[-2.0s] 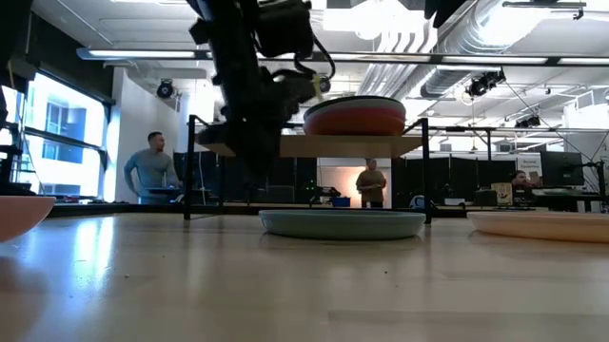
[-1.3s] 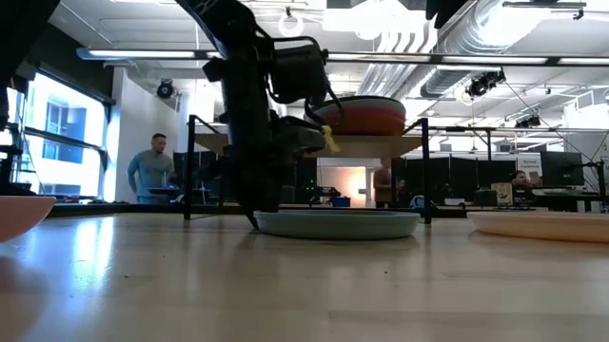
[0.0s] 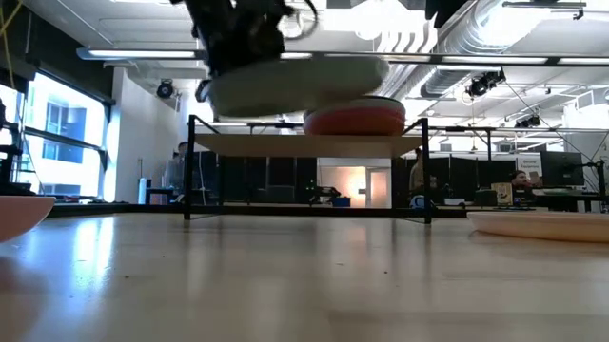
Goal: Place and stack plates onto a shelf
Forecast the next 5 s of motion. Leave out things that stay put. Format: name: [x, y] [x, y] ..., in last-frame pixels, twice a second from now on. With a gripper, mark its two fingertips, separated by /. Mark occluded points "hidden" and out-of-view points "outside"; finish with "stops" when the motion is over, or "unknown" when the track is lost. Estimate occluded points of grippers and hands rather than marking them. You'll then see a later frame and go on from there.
green plate: [298, 84] [275, 54] [259, 89] [257, 113] [259, 122] [256, 126] stops
robot's left gripper: [258, 116]/[258, 116] [240, 75]/[240, 75] [218, 93]/[218, 93] [224, 117]/[224, 117] [227, 129]/[228, 129] [225, 130]/[231, 128] [234, 89]/[240, 85] [226, 41]/[230, 33] [220, 27]/[224, 18] [216, 28]/[219, 19] [215, 29]/[220, 20]
robot's right gripper: [429, 21]/[436, 27] [427, 21]/[434, 28] [426, 23]/[434, 28] [426, 23]/[434, 28] [426, 23]/[434, 28] [426, 23]/[434, 28] [436, 10]/[442, 18] outside outside [508, 40]/[512, 48] [541, 129]/[546, 136]

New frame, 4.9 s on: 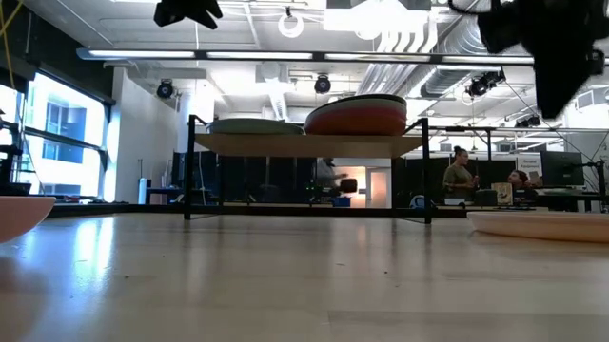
peach plate: [552, 226] [552, 226] [552, 226] [562, 226] [562, 167] [561, 108] [501, 73] [424, 43] [351, 28] [312, 54] [273, 81]
robot's left gripper: [215, 29]/[220, 20] [215, 29]/[220, 21] [215, 30]/[220, 21] [215, 30]/[220, 21] [215, 30]/[219, 21] [208, 34]/[212, 26] [205, 36]/[209, 28] [205, 37]/[209, 29] [205, 37]/[210, 29] [204, 38]/[210, 30] [210, 35]/[216, 27]
robot's right gripper: [543, 111]/[548, 118] [537, 187]/[540, 192] [546, 232]/[547, 231] [562, 236]/[563, 236] [557, 151]/[557, 151] [537, 86]/[537, 86] [468, 41]/[468, 41] [409, 16]/[409, 16] [354, 10]/[354, 10] [315, 47]/[315, 47] [287, 76]/[287, 76]

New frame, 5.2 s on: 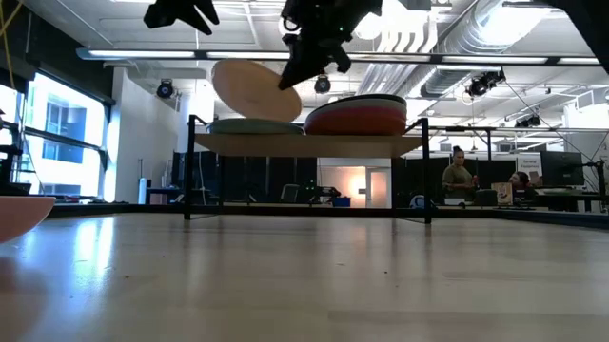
peach plate: [257, 91] [257, 107] [257, 123] stops
pink plate: [15, 218] [15, 218] [15, 218] [15, 218] [15, 218] [15, 218] [15, 218] [15, 218] [14, 218] [31, 175] [102, 67]
robot's left gripper: [210, 35]/[217, 26] [210, 35]/[216, 26] [209, 35]/[215, 27] [175, 38]/[181, 29] [117, 78]/[117, 68] [26, 135]/[18, 124] outside outside outside outside [94, 125]/[94, 125]
robot's right gripper: [282, 87]/[282, 87] [283, 112]/[283, 112] [287, 114]/[284, 111] [304, 58]/[303, 57] outside/[332, 0] outside outside outside/[338, 0] outside/[338, 0] outside/[339, 1] [349, 7]/[348, 9]

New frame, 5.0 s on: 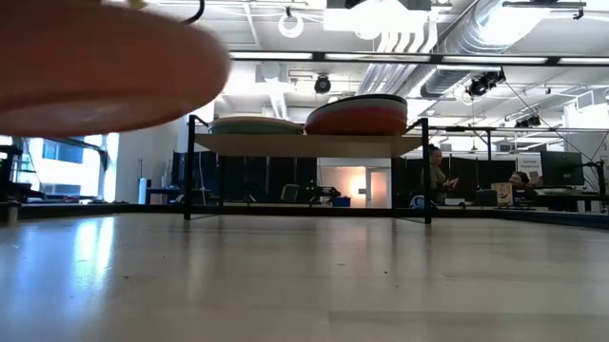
pink plate: [95, 68] [202, 49] [256, 57] [262, 88] [261, 109] [258, 116] stops
robot's left gripper: [85, 129]/[85, 129] [192, 71]/[192, 71] [210, 69]/[210, 69] [222, 99]/[222, 99] [216, 115]/[217, 114] [215, 115]/[221, 112] [213, 111]/[223, 105] [208, 104]/[217, 97] [206, 73]/[214, 64] [211, 53]/[217, 41] [206, 37]/[209, 22]
robot's right gripper: [349, 7]/[348, 9] [354, 21]/[353, 22] [359, 35]/[359, 35] [364, 43]/[364, 43] [370, 47]/[369, 48] [372, 48]/[371, 48] [376, 50]/[375, 50] [384, 53]/[382, 53] [420, 21]/[416, 29] outside [580, 72]/[559, 82]

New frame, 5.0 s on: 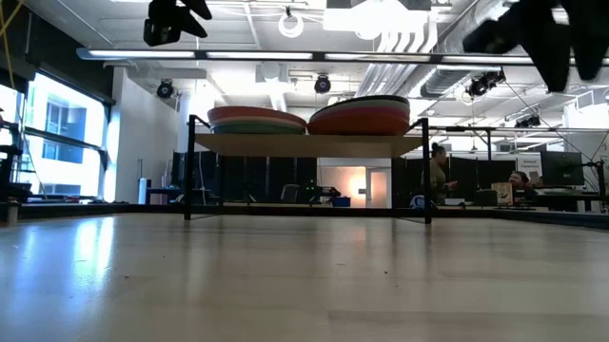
orange plate: hidden hidden hidden hidden hidden [571, 186] [420, 99] [314, 56] [292, 51] [277, 72] [268, 91]
robot's left gripper: [205, 36]/[209, 22] [198, 37]/[201, 21] [198, 38]/[202, 23] [199, 40]/[203, 26] [200, 41]/[204, 28] [200, 41]/[204, 28] [202, 46]/[206, 33] [223, 36]/[228, 24] [235, 40]/[242, 32] [233, 48]/[241, 42] [236, 71]/[244, 66]
robot's right gripper: [587, 80]/[565, 89] outside outside outside outside [562, 150]/[561, 150] [416, 82]/[416, 82] [341, 52]/[341, 52] [331, 46]/[331, 46] [314, 67]/[314, 67] [302, 82]/[302, 82]

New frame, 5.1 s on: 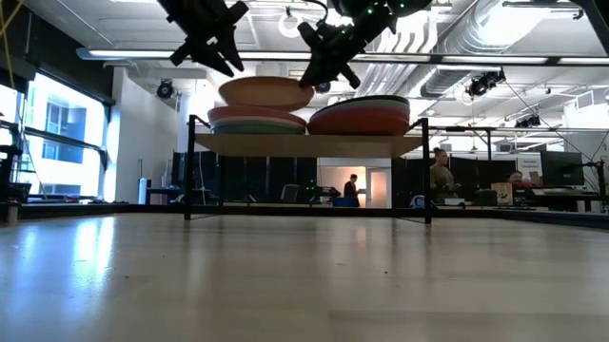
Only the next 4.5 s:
orange plate: [266, 94] [262, 98] [258, 109] [256, 115] stops
robot's left gripper: [234, 75]/[242, 71] [226, 84]/[235, 80] [225, 85]/[234, 81] [224, 72]/[232, 67] [199, 35]/[205, 28] [177, 44]/[178, 34] [175, 98]/[176, 89] [173, 131]/[174, 125] [174, 129]/[173, 123] [172, 135]/[172, 129]
robot's right gripper: [301, 85]/[301, 85] [297, 87]/[297, 87] [292, 95]/[295, 97] [291, 64]/[295, 70] [330, 14]/[332, 20] [393, 7]/[395, 14] [433, 34]/[432, 42] [452, 75]/[449, 84] [462, 98]/[457, 107] [464, 108]/[459, 116]

